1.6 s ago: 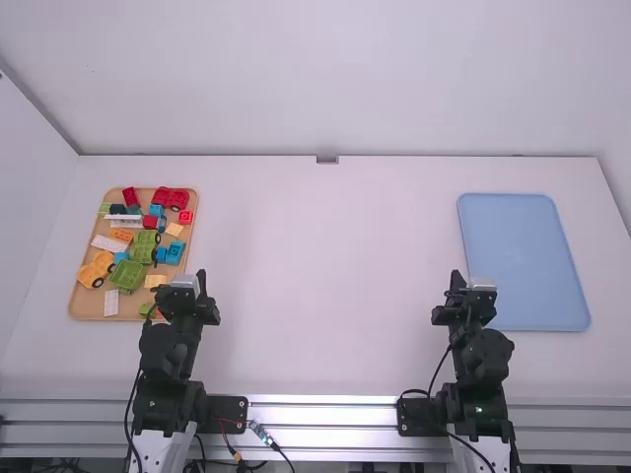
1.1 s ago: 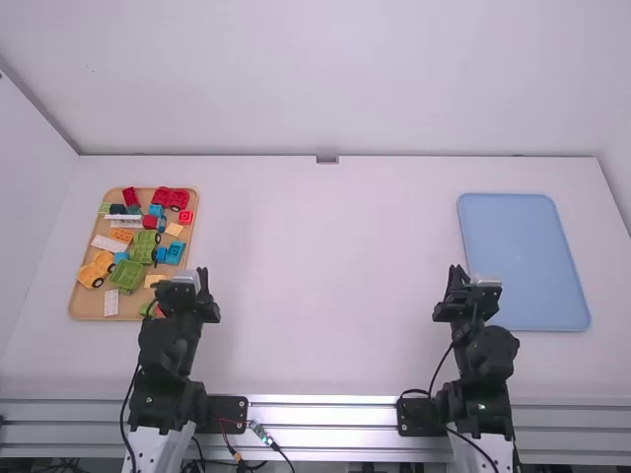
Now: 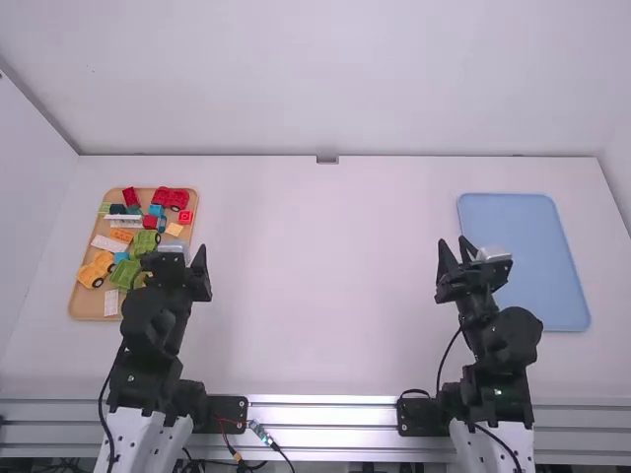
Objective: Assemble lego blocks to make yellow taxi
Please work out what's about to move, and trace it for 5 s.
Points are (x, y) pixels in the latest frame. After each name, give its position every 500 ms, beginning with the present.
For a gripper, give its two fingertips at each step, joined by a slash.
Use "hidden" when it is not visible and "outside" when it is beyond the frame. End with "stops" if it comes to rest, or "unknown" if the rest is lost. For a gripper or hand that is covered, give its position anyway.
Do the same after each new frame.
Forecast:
robot's left gripper: (185, 248)/(203, 248) (174, 218)/(206, 219) (166, 217)/(210, 219) (142, 211)/(190, 212) (117, 217)/(161, 211) (92, 235)/(134, 219) (83, 240)/(127, 227) (62, 239)/(108, 235) (71, 255)/(113, 257) (47, 262)/(89, 259) (63, 271)/(96, 271)
robot's right gripper: (441, 240)/(458, 238) (428, 231)/(455, 228) (411, 225)/(450, 222) (401, 233)/(444, 229) (400, 231)/(443, 228) (400, 231)/(443, 227) (400, 230)/(444, 225) (401, 229)/(444, 225) (400, 231)/(444, 227) stops

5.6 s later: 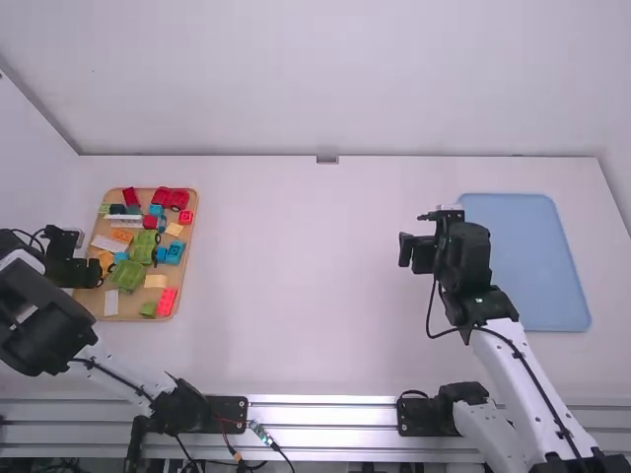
yellow wheeled car base: (97, 270) (97, 270) (99, 266) (101, 265) (103, 265) (100, 262) (99, 244) (148, 210) (234, 201) (276, 218) (301, 245)
robot's left gripper: (64, 270)/(101, 272) (67, 267)/(102, 270) (82, 276)/(116, 278) (88, 269)/(122, 273) (94, 270)/(117, 273) (95, 268)/(116, 271) (80, 254)/(101, 256) (134, 210)/(151, 219) (222, 195)/(232, 212) (266, 206)/(272, 225) (293, 231)/(294, 251)

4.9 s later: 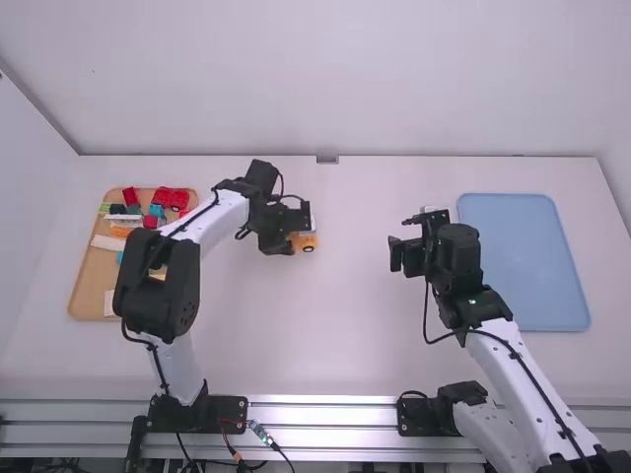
yellow wheeled car base: (298, 241) (314, 260) (311, 260) stops
robot's left gripper: (290, 230)/(291, 251) (306, 247)/(306, 268) (304, 249)/(304, 269) (301, 245)/(301, 277) (297, 222)/(300, 256) (227, 176)/(248, 206) (191, 173)/(220, 198) (190, 165)/(221, 188) (176, 170)/(211, 190) (166, 182)/(205, 193) (113, 242)/(153, 227)
robot's right gripper: (389, 238)/(432, 229) (389, 237)/(431, 228) (387, 238)/(428, 229) (387, 238)/(428, 228) (378, 233)/(418, 215) (358, 209)/(392, 188) (345, 216)/(376, 192) (345, 226)/(375, 202) (342, 224)/(373, 200) (343, 224)/(374, 200) (345, 226)/(377, 204)

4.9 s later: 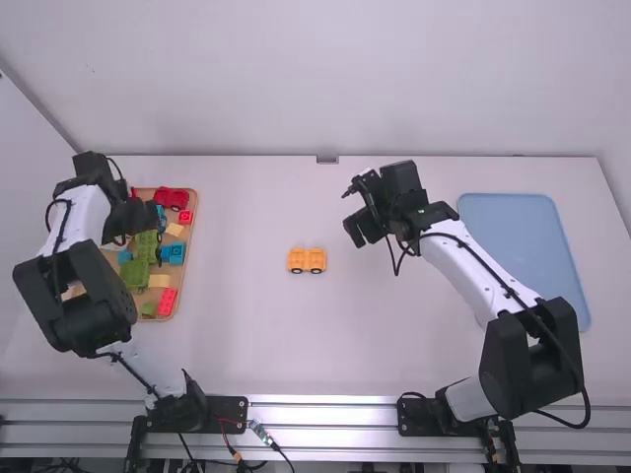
green truck bed block: (133, 277) (133, 277) (139, 279) (141, 281) (142, 282) (141, 283) (141, 287) (141, 291) stops
robot's left gripper: (119, 233)/(160, 222) (130, 265)/(163, 241) (149, 281)/(172, 249) (139, 281)/(161, 248) (153, 279)/(170, 245) (161, 287)/(177, 254) (156, 294)/(169, 265) (157, 293)/(169, 266) (158, 294)/(170, 267) (158, 290)/(169, 264) (160, 293)/(169, 272)

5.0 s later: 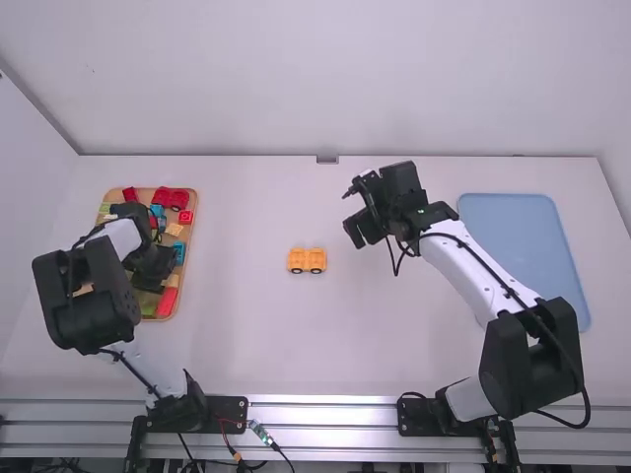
yellow curved brick: (168, 280) (168, 280) (168, 281) (168, 282) (168, 282) (168, 282) (166, 278) (167, 248) (216, 220) (249, 230) (254, 243)
green truck bed block: (141, 293) (141, 293) (141, 293) (141, 293) (141, 293) (140, 292) (132, 289) (124, 287) stops
robot's left gripper: (160, 293)/(169, 272) (161, 291)/(168, 272) (162, 291)/(168, 277) (161, 291)/(168, 275) (159, 293)/(169, 272) (162, 288)/(166, 278) (161, 290)/(165, 280) (150, 250)/(157, 241) (200, 207)/(211, 207) (251, 224)/(256, 232) (256, 253)/(256, 263)
robot's right gripper: (345, 228)/(378, 205) (346, 227)/(378, 205) (346, 227)/(378, 205) (346, 228)/(378, 205) (345, 228)/(378, 205) (346, 228)/(378, 206) (346, 228)/(378, 206) (346, 228)/(378, 205) (347, 222)/(380, 198) (356, 221)/(390, 198) (358, 222)/(392, 199)

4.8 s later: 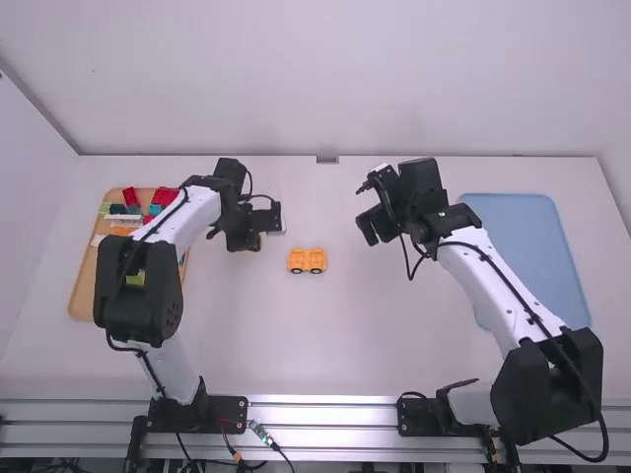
yellow curved brick: (253, 240) (255, 248) (256, 254) stops
robot's left gripper: (257, 238)/(258, 248) (257, 256)/(256, 266) (258, 243)/(259, 271) (247, 211)/(254, 246) (238, 171)/(259, 203) (225, 188)/(234, 222) (249, 204)/(256, 238) (243, 199)/(252, 233) (248, 201)/(254, 237) (247, 216)/(249, 252) (252, 219)/(253, 255)
robot's right gripper: (358, 222)/(392, 199) (354, 225)/(387, 201) (352, 226)/(384, 201) (352, 227)/(383, 200) (358, 228)/(386, 200) (350, 242)/(368, 205) (343, 243)/(356, 205) (346, 221)/(364, 190) (328, 237)/(337, 201) (320, 259)/(327, 222) (320, 261)/(328, 227)

